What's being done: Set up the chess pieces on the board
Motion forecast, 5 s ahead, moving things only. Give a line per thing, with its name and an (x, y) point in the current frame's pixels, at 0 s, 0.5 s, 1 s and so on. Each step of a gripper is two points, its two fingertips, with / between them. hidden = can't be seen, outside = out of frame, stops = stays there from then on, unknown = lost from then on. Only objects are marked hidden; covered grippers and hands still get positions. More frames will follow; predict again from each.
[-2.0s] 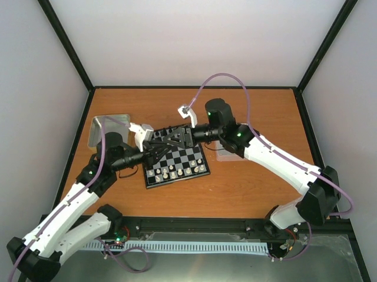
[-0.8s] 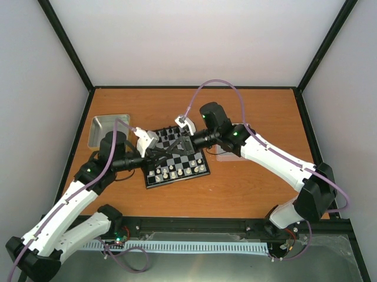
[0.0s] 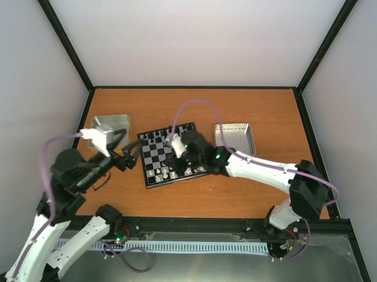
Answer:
pink metal tin: (234, 142) (234, 142) (234, 142) (234, 142) (234, 142) (234, 142) (234, 142) (234, 142) (235, 143) (237, 154) (237, 157)
robot's left gripper: (127, 130)/(144, 140) (93, 124)/(113, 125) (94, 127)/(114, 126) (94, 128)/(114, 127) (95, 128)/(115, 128) (94, 128)/(115, 128) (117, 143)/(138, 142) (133, 144)/(153, 143) (138, 147)/(158, 144) (140, 145)/(160, 142) (141, 143)/(161, 139)
robot's right gripper: (164, 162)/(165, 161) (152, 181)/(153, 180) (148, 181)/(149, 179) (149, 180)/(150, 178) (148, 181)/(151, 176) (151, 163)/(158, 156) (220, 137)/(232, 136) (236, 150)/(247, 151) (232, 152)/(241, 152) (234, 168)/(243, 168) (228, 172)/(234, 172)

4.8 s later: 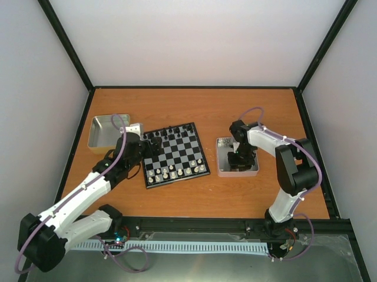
pink metal tin: (237, 157) (237, 157) (237, 157) (237, 157) (237, 157) (237, 158) (236, 154) (229, 155) (229, 159) (233, 159) (233, 159)
white pawn: (231, 146) (226, 146) hidden hidden hidden hidden hidden hidden (210, 149) (216, 147) (216, 147)
white pawn: (221, 170) (221, 170) (221, 170) (221, 170) (221, 170) (221, 170) (219, 165) (210, 160) (218, 172) stops
robot's left gripper: (140, 142)/(161, 139) (141, 141)/(162, 138) (143, 139)/(163, 136) (143, 138)/(164, 134) (142, 136)/(163, 133) (141, 134)/(162, 132) (141, 134)/(162, 132) (141, 134)/(163, 132) (142, 135)/(163, 133) (143, 135)/(164, 134) (145, 136)/(165, 135)
robot's right gripper: (231, 172)/(239, 172) (225, 168)/(230, 168) (221, 148)/(227, 148) (226, 136)/(234, 136) (226, 136)/(239, 132) (227, 143)/(240, 137) (227, 137)/(237, 133) (233, 139)/(238, 137) (245, 151)/(248, 151) (248, 157)/(257, 159) (225, 140)/(233, 141)

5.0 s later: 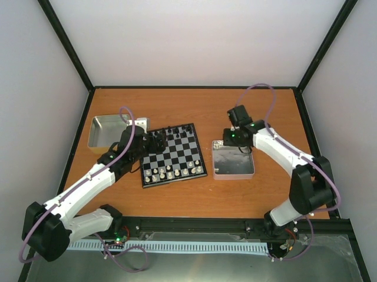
white pawn: (216, 147) hidden hidden hidden (203, 149) (196, 150) (190, 150) (186, 150) (187, 148) (189, 142) (189, 135)
robot's left gripper: (145, 136)/(165, 135) (144, 135)/(164, 134) (143, 135)/(164, 133) (148, 137)/(168, 136) (173, 138)/(186, 141) (186, 148)/(191, 145) (186, 150)/(189, 145) (187, 150)/(189, 147) (187, 149)/(188, 147) (187, 137)/(187, 136) (187, 132)/(187, 131)
robot's right gripper: (225, 140)/(234, 140) (215, 150)/(222, 150) (216, 146)/(219, 146) (218, 148)/(219, 148) (208, 152)/(209, 152) (192, 151)/(192, 151) (189, 153)/(189, 153) (188, 152)/(188, 152) (187, 153)/(189, 150) (193, 140)/(198, 138) (192, 133)/(194, 133)

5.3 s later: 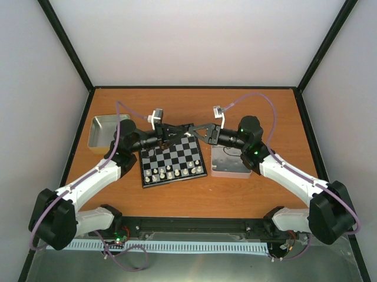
white pawn: (188, 134) (186, 134) (184, 133) (190, 152) (183, 158) (182, 163) stops
robot's left gripper: (186, 132)/(186, 131) (186, 132)/(186, 130) (185, 135)/(185, 129) (150, 132)/(162, 125) (127, 143)/(144, 135) (127, 155)/(144, 147) (125, 155)/(142, 147) (125, 155)/(142, 147) (126, 150)/(143, 142) (136, 142)/(154, 136) (145, 135)/(163, 130)
robot's right gripper: (189, 130)/(191, 130) (187, 133)/(188, 133) (187, 134)/(187, 134) (193, 152)/(194, 152) (183, 157)/(184, 157) (181, 162)/(182, 162) (182, 165)/(183, 165) (181, 166)/(185, 165) (178, 150)/(185, 148) (219, 147)/(232, 141) (220, 140)/(233, 131)

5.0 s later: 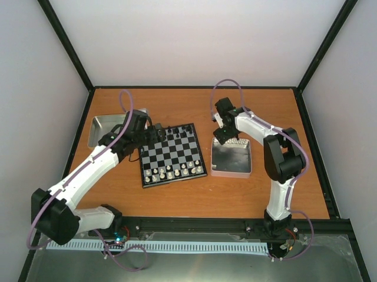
pink metal tin: (231, 157) (229, 156) (224, 155) stops
white pawn: (214, 166) (212, 162) (205, 153) (206, 149) (207, 147) hidden hidden hidden (198, 141) (180, 154) hidden
robot's left gripper: (145, 135)/(163, 130) (145, 134)/(164, 130) (147, 133)/(165, 130) (148, 132)/(166, 129) (146, 137)/(164, 133) (145, 140)/(162, 135) (145, 140)/(162, 135) (148, 140)/(165, 135) (163, 149)/(175, 144) (175, 153)/(179, 147) (177, 154)/(179, 151)
robot's right gripper: (220, 140)/(233, 132) (226, 140)/(231, 136) (233, 141)/(235, 140) (237, 152)/(248, 150) (209, 143)/(217, 141) (204, 146)/(209, 144) (205, 150)/(210, 148) (208, 151)/(209, 150) (196, 143)/(197, 142) (179, 157)/(179, 157) (177, 155)/(177, 154)

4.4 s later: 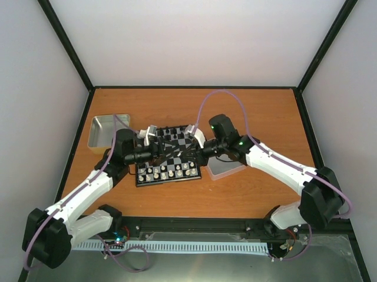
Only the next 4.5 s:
white pawn: (180, 154) hidden hidden hidden (174, 153) hidden (176, 150) (175, 146) (174, 141) (173, 135)
robot's left gripper: (174, 153)/(179, 146) (177, 154)/(179, 151) (177, 153)/(178, 152) (178, 151)/(179, 149) (176, 152)/(178, 148) (175, 151)/(177, 149) (176, 150)/(177, 149) (175, 139)/(175, 137) (174, 133)/(173, 131) (173, 132)/(173, 130)
robot's right gripper: (180, 157)/(181, 156) (176, 155)/(176, 155) (178, 154)/(179, 152) (175, 157)/(175, 156) (175, 155)/(175, 155) (175, 153)/(175, 152) (175, 154)/(181, 146) (179, 137)/(183, 137) (177, 132)/(177, 133) (175, 135)/(175, 136)

